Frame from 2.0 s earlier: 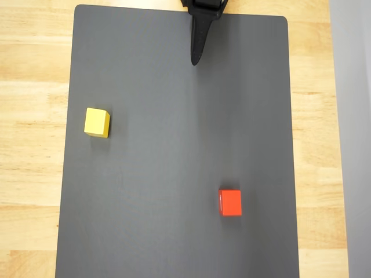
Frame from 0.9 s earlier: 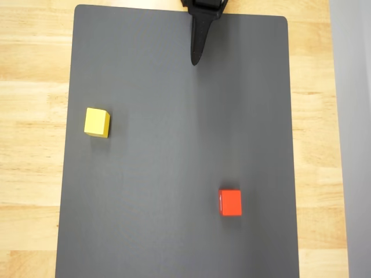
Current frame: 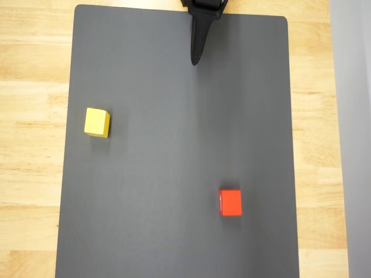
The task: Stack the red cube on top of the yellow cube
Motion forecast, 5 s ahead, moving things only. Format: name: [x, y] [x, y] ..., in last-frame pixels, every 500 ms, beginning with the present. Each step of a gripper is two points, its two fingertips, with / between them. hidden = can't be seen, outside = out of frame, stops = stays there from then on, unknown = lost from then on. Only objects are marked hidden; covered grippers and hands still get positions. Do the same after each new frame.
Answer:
black gripper: [195, 64]/[194, 62] [195, 64]/[194, 62] [195, 64]/[194, 62] [195, 64]/[194, 62] [195, 64]/[194, 62] [195, 64]/[194, 62] [195, 64]/[194, 62] [195, 65]/[194, 62] [195, 69]/[193, 63] [197, 77]/[194, 65] [209, 93]/[203, 72]

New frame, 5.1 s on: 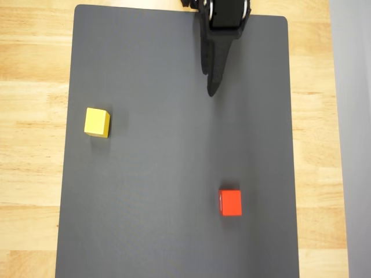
black gripper: [211, 96]/[205, 74] [224, 151]/[216, 114] [232, 198]/[224, 150] [228, 218]/[221, 167] [236, 253]/[226, 194] [249, 259]/[235, 197] [256, 247]/[240, 187] [249, 236]/[236, 180] [237, 227]/[227, 176] [238, 225]/[229, 177] [236, 220]/[230, 181]

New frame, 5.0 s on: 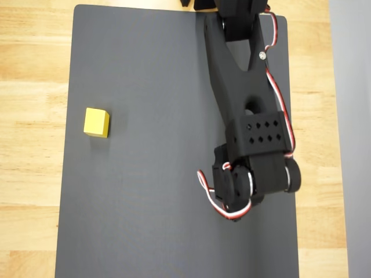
red cube: [231, 203] hidden hidden hidden hidden [222, 126] [219, 122] [214, 117] hidden hidden hidden
black gripper: [236, 220]/[230, 181] [235, 215]/[231, 189] [235, 214]/[231, 190] [230, 207]/[227, 182] [228, 171]/[225, 146] [225, 149]/[222, 123] [221, 138]/[219, 111] [216, 135]/[214, 107] [210, 134]/[209, 106] [203, 127]/[203, 100] [201, 108]/[202, 79]

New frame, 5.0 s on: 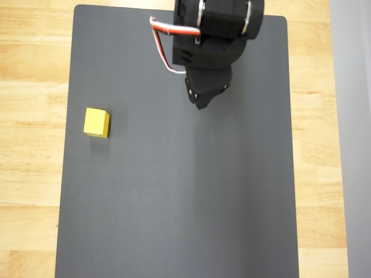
red cube: hidden [168, 71] [139, 74] [107, 76] [85, 78] [79, 90] [75, 103] [78, 110] [83, 114] [88, 119] [89, 120]
black gripper: [201, 108]/[202, 79] [172, 94]/[176, 65] [134, 93]/[143, 63] [99, 96]/[112, 66] [75, 100]/[89, 68] [70, 111]/[84, 80] [66, 124]/[80, 93] [70, 130]/[83, 100] [75, 134]/[88, 105] [81, 139]/[93, 109] [82, 140]/[94, 110]

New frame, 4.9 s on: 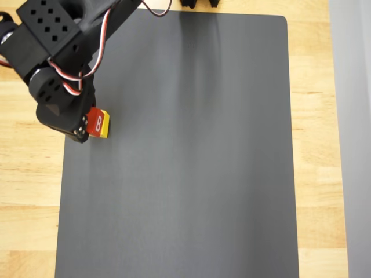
black gripper: [82, 140]/[94, 111] [81, 141]/[93, 110] [82, 147]/[94, 107] [85, 148]/[99, 104] [87, 143]/[101, 99] [110, 121]/[122, 81] [133, 100]/[143, 64] [157, 60]/[163, 40] [183, 51]/[183, 44] [204, 57]/[201, 52] [207, 60]/[205, 56]

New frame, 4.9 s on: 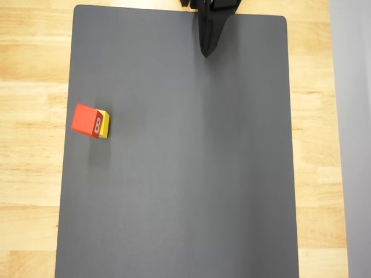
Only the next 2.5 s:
black gripper: [206, 57]/[205, 54] [209, 71]/[207, 66] [199, 72]/[199, 69] [195, 71]/[195, 69] [203, 81]/[202, 78] [200, 81]/[199, 78]

